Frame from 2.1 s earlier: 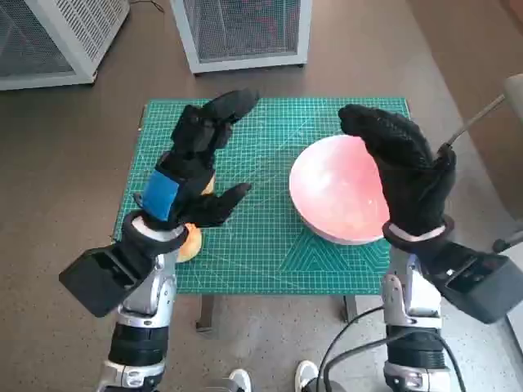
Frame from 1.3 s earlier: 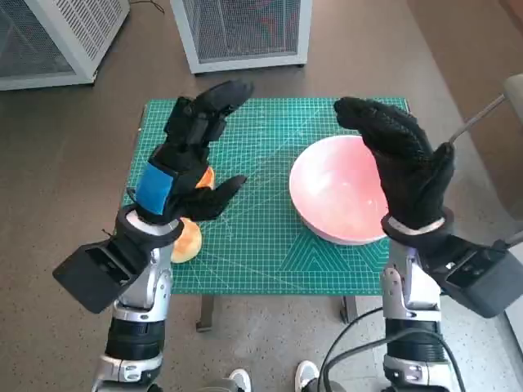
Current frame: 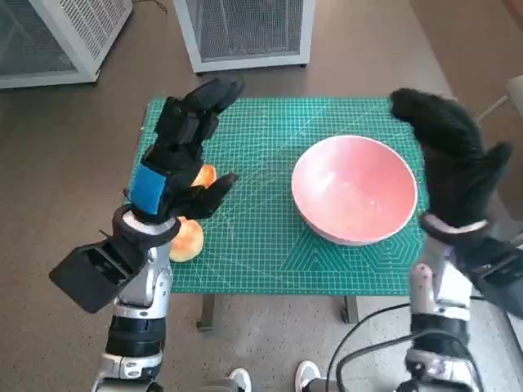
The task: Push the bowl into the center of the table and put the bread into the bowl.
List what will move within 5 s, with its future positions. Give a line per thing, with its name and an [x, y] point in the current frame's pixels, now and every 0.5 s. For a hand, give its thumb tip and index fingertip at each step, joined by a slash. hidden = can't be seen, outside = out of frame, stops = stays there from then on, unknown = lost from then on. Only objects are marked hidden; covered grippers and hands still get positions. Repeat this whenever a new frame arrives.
pink bowl: [351, 189] [351, 189] [351, 189] [347, 190] [331, 194] [308, 195] [289, 194] [277, 194] stops
left robot hand: [236, 176]/[243, 82] [232, 178]/[239, 84] [232, 180]/[238, 87] [227, 181]/[233, 90] [216, 186]/[219, 97] [207, 188]/[207, 98] [199, 190]/[199, 100] [185, 189]/[180, 98] [167, 182]/[149, 89] [159, 179]/[141, 87] [168, 182]/[166, 97]
right robot hand: [507, 146]/[396, 95] [521, 127]/[466, 82] [520, 133]/[490, 101] [499, 142]/[454, 125] [458, 144]/[417, 131] [432, 132]/[390, 121] [410, 122]/[367, 112] [403, 106]/[356, 95] [423, 84]/[365, 64] [438, 82]/[364, 55] [445, 111]/[350, 76]

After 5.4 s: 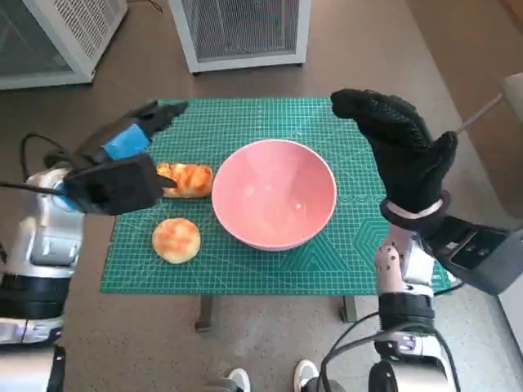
long ridged bread: [184, 180] [184, 180] [184, 180] hidden [184, 180] [184, 180] [180, 171] [181, 135] [200, 114] [233, 136] [266, 159]
left robot hand: [175, 185]/[186, 105] [179, 193]/[200, 125] [177, 198]/[197, 137] [177, 205]/[194, 151] [177, 204]/[193, 153] [179, 202]/[196, 156] [176, 191]/[193, 152] [173, 155]/[191, 115] [186, 132]/[210, 90] [215, 153]/[246, 113] [244, 174]/[283, 136]
right robot hand: [451, 134]/[338, 94] [451, 135]/[337, 94] [453, 137]/[338, 97] [454, 137]/[339, 97] [457, 138]/[340, 97] [457, 138]/[340, 98] [459, 141]/[340, 102] [460, 143]/[340, 103] [459, 144]/[339, 104] [457, 147]/[338, 108] [456, 149]/[337, 112]

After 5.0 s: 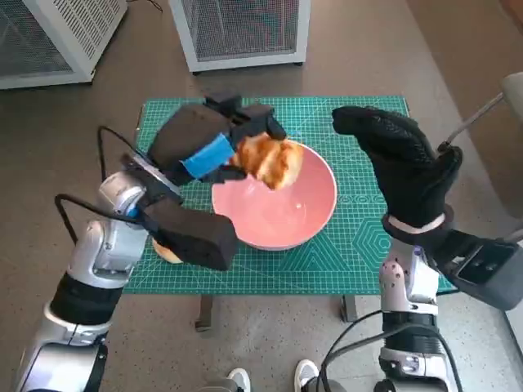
long ridged bread: [266, 159] [267, 174] [269, 189] [270, 204] stops
round bread bun: [177, 240] [177, 240] [177, 240] [177, 240] [177, 240] [177, 240] [177, 240] [177, 240] [177, 240] [179, 235] [177, 219]
left robot hand: [244, 174]/[283, 136] [219, 186]/[255, 131] [193, 198]/[227, 126] [168, 210]/[199, 122] [144, 249]/[177, 163] [144, 273]/[180, 190] [155, 283]/[189, 206] [163, 276]/[196, 212] [169, 265]/[196, 203] [174, 256]/[195, 204] [172, 240]/[193, 192]
right robot hand: [456, 149]/[337, 112] [453, 149]/[335, 112] [449, 148]/[332, 112] [446, 148]/[329, 113] [446, 149]/[327, 111] stops

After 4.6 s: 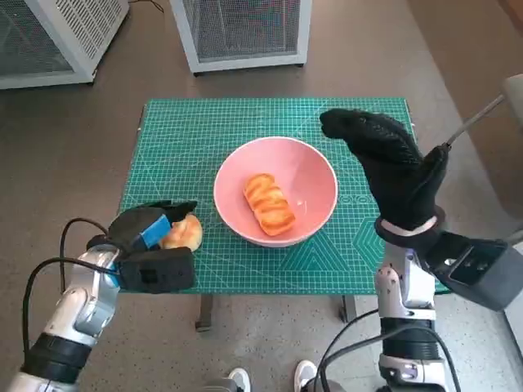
round bread bun: [180, 234] [177, 215] [173, 197] [170, 179] [203, 173] [236, 167] [270, 161] [280, 166] [291, 172] [299, 176] [299, 174]
left robot hand: [175, 255]/[195, 205] [171, 237]/[192, 188] [167, 219]/[189, 172] [163, 201]/[186, 155] [194, 194]/[221, 151] [226, 187]/[256, 147] [258, 180]/[291, 143] [259, 178]/[284, 123] [260, 177]/[277, 103] [260, 174]/[269, 84] [253, 166]/[253, 70]
right robot hand: [444, 147]/[325, 114] [443, 149]/[326, 115] [443, 150]/[326, 117] [442, 152]/[327, 118] [444, 153]/[329, 119] [446, 155]/[332, 120] [449, 156]/[334, 122] [453, 151]/[337, 116] [457, 147]/[341, 109] [462, 139]/[345, 100] [472, 124]/[351, 79]

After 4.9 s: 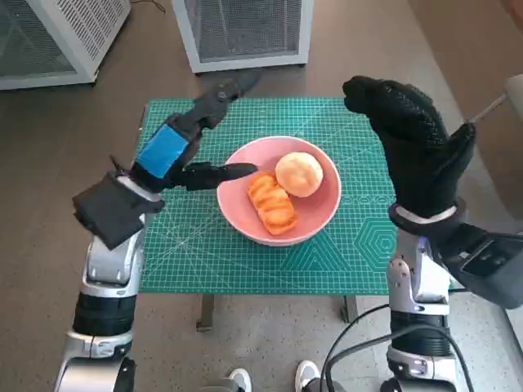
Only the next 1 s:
left robot hand: [256, 168]/[259, 75] [242, 156]/[230, 47] [228, 163]/[220, 48]
right robot hand: [470, 126]/[350, 82] [479, 118]/[355, 67] [474, 100]/[348, 51]

